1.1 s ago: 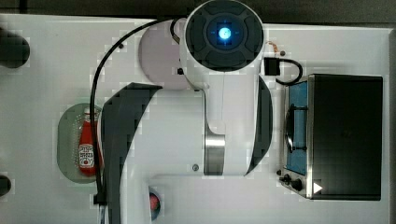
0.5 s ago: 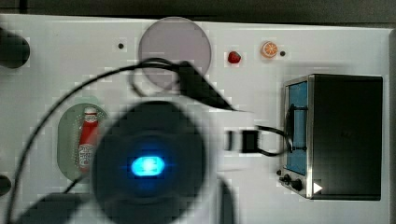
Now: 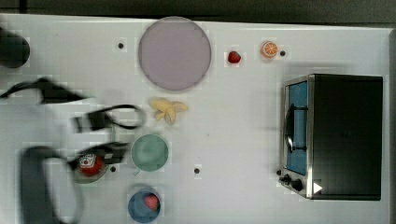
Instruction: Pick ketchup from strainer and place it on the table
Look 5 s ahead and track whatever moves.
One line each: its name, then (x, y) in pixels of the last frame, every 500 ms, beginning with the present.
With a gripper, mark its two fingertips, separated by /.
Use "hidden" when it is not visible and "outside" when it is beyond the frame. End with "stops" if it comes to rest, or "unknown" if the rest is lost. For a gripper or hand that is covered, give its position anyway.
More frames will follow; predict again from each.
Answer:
red ketchup bottle: (90, 143) (90, 143) (90, 143) (90, 143) (90, 143) (90, 142) (89, 141) (79, 136) (64, 121) (104, 98) (168, 73)
gripper: (115, 148)/(79, 129) (66, 171)/(31, 165) (71, 167)/(38, 165) (94, 164)/(65, 165) (96, 162)/(69, 164) (102, 158)/(77, 157) (96, 155)/(77, 154) (87, 157)/(67, 153) (61, 144)/(37, 137) (102, 118)/(80, 109) (202, 97)/(182, 86)

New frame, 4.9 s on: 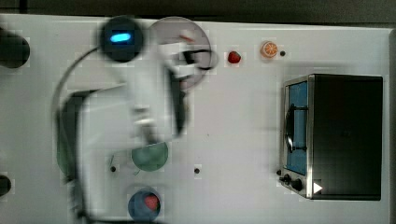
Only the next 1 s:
red ketchup bottle: (168, 73) hidden (208, 115)
gripper: (176, 97)/(156, 87) (245, 107)/(227, 96) (227, 122)/(209, 113)

